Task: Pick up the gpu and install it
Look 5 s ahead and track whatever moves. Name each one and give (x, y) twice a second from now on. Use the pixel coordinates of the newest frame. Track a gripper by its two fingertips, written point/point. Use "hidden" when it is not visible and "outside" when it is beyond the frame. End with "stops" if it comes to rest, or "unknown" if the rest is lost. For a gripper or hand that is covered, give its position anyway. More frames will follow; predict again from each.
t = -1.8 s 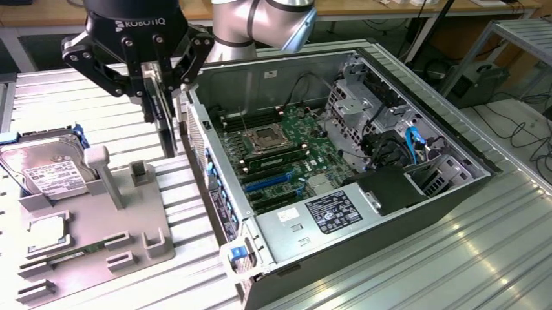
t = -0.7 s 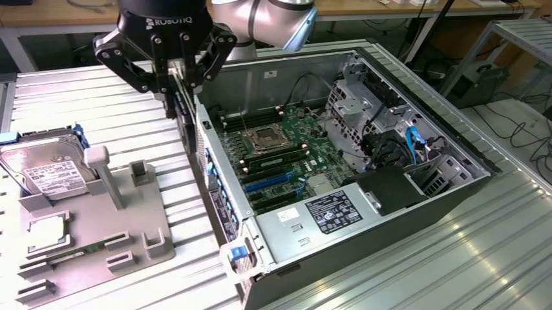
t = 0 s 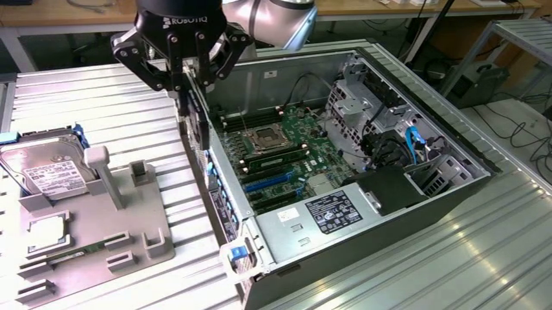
graphics card with black fan: (196, 102) (208, 101) (219, 99) (227, 98) (237, 96) (243, 95) (251, 94) (263, 92) (279, 89) (289, 88) (301, 86)
gripper: (199, 107)/(184, 110) (213, 104)/(199, 107) (222, 103)/(208, 106) (228, 102)/(214, 105) (237, 100)/(224, 103) (244, 99)/(230, 102) (251, 98)/(238, 101) (261, 96)/(249, 99) (278, 93)/(267, 96) (288, 92)/(277, 94) (300, 90)/(289, 93)

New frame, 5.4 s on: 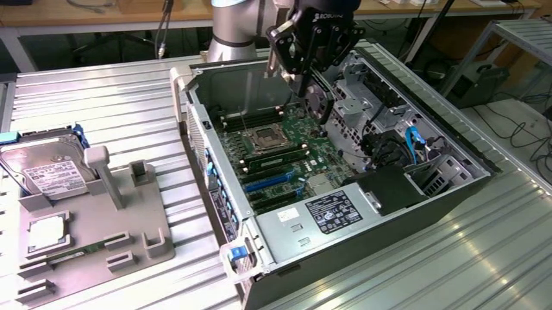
gripper: (309, 89)/(299, 92) (314, 89)/(303, 91) (319, 88)/(308, 90) stops

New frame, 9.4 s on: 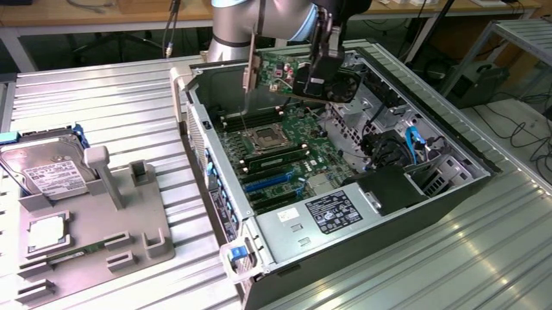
graphics card with black fan: (304, 78) (304, 79) (304, 79) (304, 80) (304, 80) (304, 80) (304, 82) (302, 86) (301, 90) (300, 93) (299, 97)
gripper: (312, 83)/(313, 91) (312, 83)/(313, 91) (311, 83)/(313, 91) (310, 83)/(313, 91) (309, 83)/(314, 91) (308, 83)/(314, 90) (308, 83)/(314, 90) (307, 87)/(313, 95) (305, 91)/(311, 99) (305, 93)/(311, 101) (304, 96)/(310, 104)

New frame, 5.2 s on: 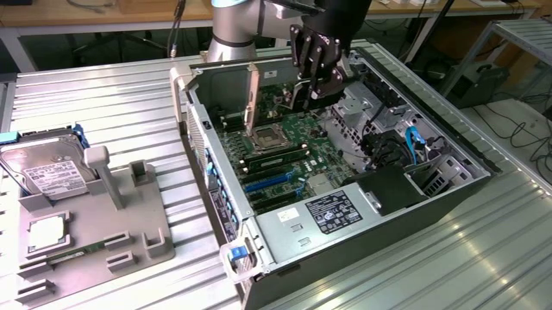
graphics card with black fan: (298, 98) (297, 101) (296, 105) (295, 108) (294, 111) (293, 115) (292, 118) (291, 121) (289, 124) (288, 127) (287, 129)
gripper: (304, 97)/(310, 104) (302, 101)/(308, 109) (302, 104)/(308, 111) (301, 107)/(307, 114) (300, 109)/(306, 116) (300, 111)/(306, 118) (298, 114)/(304, 121) (296, 117)/(301, 124) (294, 122)/(300, 129) (293, 124)/(298, 132) (292, 127)/(298, 134)

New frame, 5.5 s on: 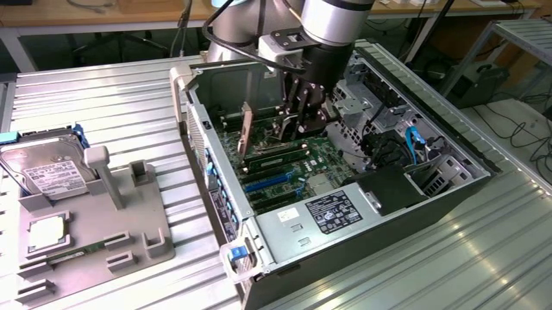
graphics card with black fan: (286, 132) (285, 136) (283, 140) (281, 144) (280, 146) (279, 146) (278, 146) (275, 148) (274, 150) (272, 153) (272, 155)
gripper: (292, 129)/(297, 136) (291, 132)/(296, 139) (288, 136)/(294, 143) (286, 143)/(291, 150) (285, 144)/(289, 152) (284, 145)/(289, 152) (284, 145)/(289, 152) (280, 147)/(285, 154) (279, 149)/(284, 156) (280, 151)/(285, 158) (280, 153)/(285, 160)

